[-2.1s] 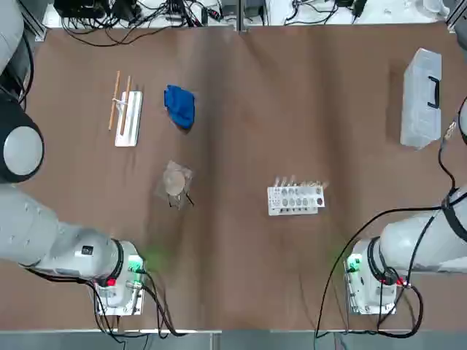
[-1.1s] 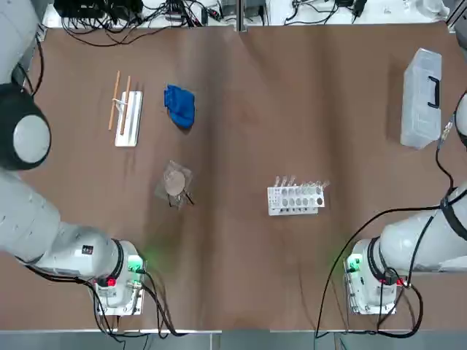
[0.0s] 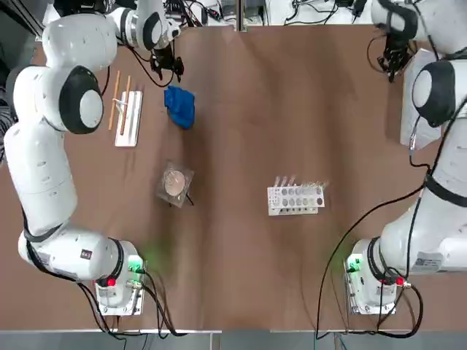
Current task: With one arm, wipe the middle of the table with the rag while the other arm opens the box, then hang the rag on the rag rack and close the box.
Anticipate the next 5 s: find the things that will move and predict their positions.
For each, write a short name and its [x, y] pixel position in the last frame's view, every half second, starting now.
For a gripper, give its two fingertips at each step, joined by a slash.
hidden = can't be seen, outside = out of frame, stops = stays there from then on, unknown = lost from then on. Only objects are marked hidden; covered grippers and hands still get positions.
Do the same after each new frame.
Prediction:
blue rag: [180, 106] [180, 106] [180, 106] [191, 105] [203, 104] [229, 104] [263, 114] [258, 117] [243, 111] [209, 111] [181, 120]
clear plastic box with hinged lid: [422, 98] [422, 98] [422, 98] [422, 98] [422, 98] [422, 98] [422, 98] [426, 97] [430, 97] [432, 98] [435, 99]
left gripper: [161, 79]/[180, 82] [163, 81]/[181, 83] [166, 91]/[183, 93] [184, 92]/[196, 93] [203, 92]/[209, 93] [229, 89]/[234, 90] [258, 103]/[263, 104] [251, 109]/[257, 109] [232, 105]/[237, 105] [200, 101]/[205, 101] [174, 109]/[179, 109]
right gripper: [390, 82]/[394, 77] [398, 87]/[401, 83] [406, 92]/[409, 87] [408, 94]/[410, 89] [410, 96]/[412, 90] [415, 93]/[418, 88] [421, 90]/[424, 86] [437, 86]/[440, 83] [452, 88]/[455, 84] [457, 92]/[460, 89] [444, 82]/[453, 79]

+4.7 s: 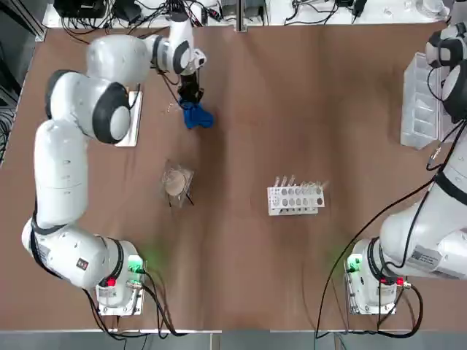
blue rag: [196, 115] [171, 122] [158, 122] [143, 99] [128, 84] [115, 90] [113, 98] [114, 96] stops
left gripper: [188, 106]/[193, 106] [165, 111]/[170, 111] [153, 108]/[158, 108] [139, 84]/[144, 83] [124, 69]/[129, 67] [111, 76]/[116, 74] [108, 86]/[113, 85] [109, 83]/[117, 82] [104, 78]/[123, 78] [107, 56]/[125, 60] outside
right gripper: [454, 93]/[458, 90] [437, 75]/[449, 72] [399, 45]/[423, 44] outside outside [389, 8]/[412, 2] [393, 10]/[416, 5] [404, 10]/[429, 10] outside outside outside

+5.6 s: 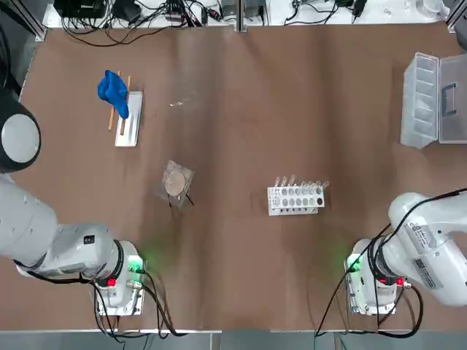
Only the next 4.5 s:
clear plastic box with hinged lid: [437, 101] [428, 98] [423, 97] stops
right gripper: outside outside [437, 76]/[438, 80] [429, 73]/[431, 77] [425, 73]/[426, 77] [423, 74]/[425, 78] [427, 51]/[429, 55] [433, 13]/[436, 17] [419, 12]/[432, 13] [404, 11]/[427, 9]

